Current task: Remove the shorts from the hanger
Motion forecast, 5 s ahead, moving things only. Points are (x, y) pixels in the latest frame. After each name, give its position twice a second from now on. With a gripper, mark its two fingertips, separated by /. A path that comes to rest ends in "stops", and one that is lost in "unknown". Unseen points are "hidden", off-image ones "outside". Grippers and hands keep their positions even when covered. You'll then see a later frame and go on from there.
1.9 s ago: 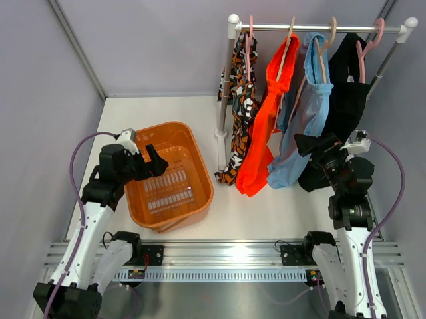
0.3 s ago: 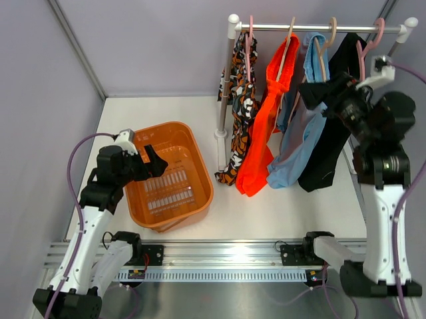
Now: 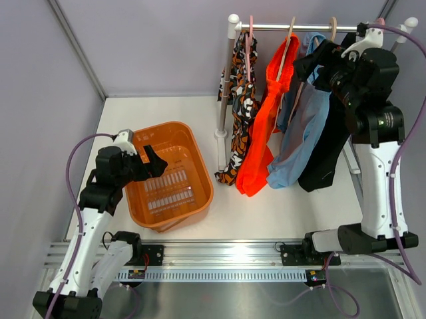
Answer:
orange camouflage shorts: (240, 112) (240, 112) (240, 112) (241, 111) (241, 111) (244, 110) (252, 111) (262, 139) (270, 176) (269, 188) (267, 189)
pink hanger: (248, 63) (248, 63) (248, 63) (250, 63) (253, 62) (257, 63) (266, 65) (272, 95) (274, 138) (272, 155) (269, 158)
bright orange shorts: (266, 120) (266, 120) (266, 120) (267, 120) (267, 120) (270, 120) (277, 120) (281, 120) stops
light blue shorts: (302, 114) (302, 114) (302, 114) (302, 114) (302, 114) (303, 114) (306, 115) (310, 114) stops
robot's left gripper: (146, 166)/(166, 163) (145, 166)/(166, 162) (145, 166)/(166, 162) (145, 166)/(166, 162) (145, 166)/(166, 163) (145, 166)/(166, 163) (145, 166)/(165, 163) (147, 162)/(167, 160) (184, 144)/(204, 150) (223, 137)/(244, 142) (230, 138)/(251, 142)
robot's right gripper: (295, 62)/(319, 69) (277, 53)/(304, 57) (245, 62)/(270, 61) (240, 57)/(262, 57) (243, 53)/(259, 53) (249, 51)/(251, 51) (258, 52)/(260, 52) (267, 74)/(270, 74) (264, 130)/(266, 129) (262, 148)/(264, 147) (260, 147)/(263, 147)

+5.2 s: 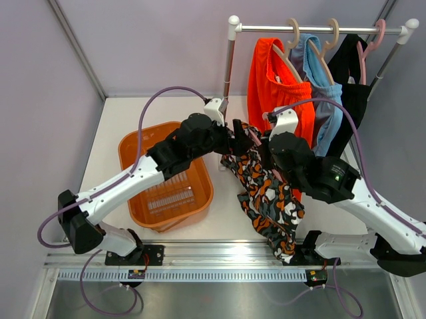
orange camouflage shorts: (267, 189) (266, 190) (264, 191) (264, 195) (267, 200) (267, 209) (238, 203) (157, 114) (147, 132) (161, 149) (171, 170)
pink hanger: (268, 158) (268, 158) (266, 159) (265, 161) (267, 153) (270, 139) (271, 128) (276, 131) (276, 137) (277, 140) (278, 143)
robot's left gripper: (232, 138)/(253, 142) (243, 142)/(250, 143) (241, 134)/(241, 134) (230, 132)/(230, 132) (236, 142)/(236, 142) (252, 170)/(252, 170) (225, 146)/(225, 146) (81, 34)/(81, 34) (108, 50)/(108, 50) (158, 78)/(158, 78) (161, 144)/(161, 144)
robot's right gripper: (260, 147)/(263, 147) (260, 148)/(262, 148) (257, 153)/(259, 152) (258, 156)/(260, 155) (264, 148)/(267, 147) (273, 124)/(275, 124) (270, 101)/(272, 101) (274, 106)/(277, 106) (273, 111)/(276, 110) (275, 114)/(277, 114) (274, 118)/(277, 118)

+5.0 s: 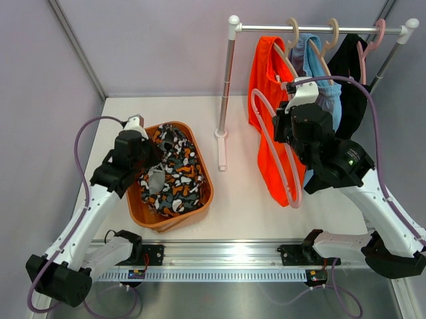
pink hanger: (278, 144) (275, 130) (268, 104) (260, 76) (257, 73) (256, 73) (259, 74) (259, 74) (261, 73) (259, 73) (258, 72)
robot's left gripper: (162, 152)/(162, 152) (157, 161)/(174, 153) (150, 154)/(169, 150) (147, 155)/(167, 152) (147, 156)/(167, 154) (146, 158)/(167, 155) (142, 158)/(163, 155) stops
robot's right gripper: (274, 119)/(276, 118) (267, 106)/(269, 105) (263, 69)/(265, 68) (257, 54)/(259, 54) (252, 52)/(254, 52) (249, 57)/(260, 56) (272, 71)/(295, 70) (295, 50)/(317, 52) (276, 59)/(294, 60) (275, 56)/(286, 56) (281, 55)/(283, 55)

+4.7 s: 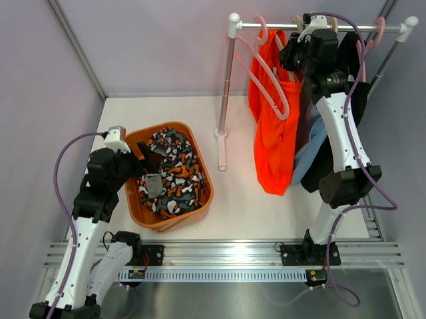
bright orange shorts: (275, 112) (281, 111) (286, 110) (283, 162) (275, 198) stops
beige hanger: (288, 64) (295, 65) (302, 66) (292, 129) (277, 175) (270, 179) (272, 178) (273, 177) (272, 175) (271, 172) (272, 169)
robot's left gripper: (139, 158)/(161, 155) (139, 158)/(161, 155) (139, 158)/(161, 155) (150, 155)/(170, 155) (185, 160)/(205, 168) (222, 156)/(242, 165) (235, 158)/(255, 166) (251, 163)/(255, 164) (251, 153)/(251, 153) (240, 146)/(240, 146) (238, 142)/(238, 142)
robot's right gripper: (279, 55)/(283, 55) (282, 56)/(285, 56) (295, 57)/(298, 57) (288, 117)/(290, 117) (268, 171)/(270, 171) (261, 174)/(263, 174) (261, 172)/(264, 171) (264, 171)/(266, 170) (265, 169)/(268, 169) (264, 169)/(266, 168) (265, 164)/(268, 164)

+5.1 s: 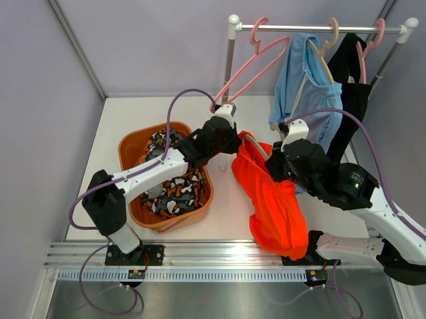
pink hanger: (251, 70) (251, 68) (250, 67) (250, 67) (250, 67) (244, 68) (243, 65) (247, 68) (250, 71) stops
bright orange shorts: (273, 197) (273, 199) (272, 198) (271, 198) (272, 199) (266, 201) (259, 220) (227, 196) (174, 126) (167, 132) (177, 174)
beige hanger: (273, 167) (272, 166) (269, 160) (268, 158) (269, 158) (255, 144) (251, 136) (260, 139) (271, 150) (275, 153) (282, 158)
robot's left gripper: (239, 141)/(239, 141) (237, 141)/(237, 141) (235, 142)/(235, 142) (232, 143)/(232, 143) (231, 143)/(231, 143) (243, 166)/(243, 166) (246, 208)/(247, 209) (220, 164)/(220, 164) (137, 39)/(138, 39) (129, 49)/(130, 49) (181, 146)/(182, 146)
robot's right gripper: (266, 163)/(269, 162) (265, 160)/(267, 160) (261, 155)/(264, 155) (260, 154)/(263, 153) (265, 155)/(267, 155) (253, 140)/(256, 140) (250, 117)/(253, 117) (255, 120)/(257, 119) (268, 131)/(271, 131) (274, 133)/(276, 133) (280, 138)/(283, 138)

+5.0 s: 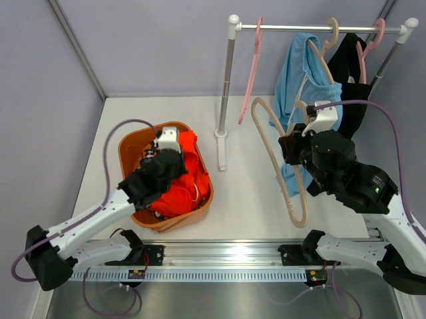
beige hanger: (283, 158) (288, 157) (292, 132) (291, 89) (284, 71) (274, 71) (277, 74) (277, 74) (277, 75) (275, 75) (273, 74)
robot's left gripper: (183, 155)/(184, 155) (180, 181)/(190, 178) (156, 153)/(179, 150) (146, 161)/(171, 163) (134, 169)/(160, 172) (135, 173)/(161, 178) stops
robot's right gripper: (281, 138)/(283, 138) (285, 137)/(287, 136) (289, 115)/(292, 115) (292, 66)/(294, 66) (275, 53)/(277, 52) (269, 58)/(271, 58) (272, 62)/(285, 60) (302, 56)/(324, 55) (310, 59)/(329, 59) (308, 61)/(324, 61) (310, 58)/(325, 58)

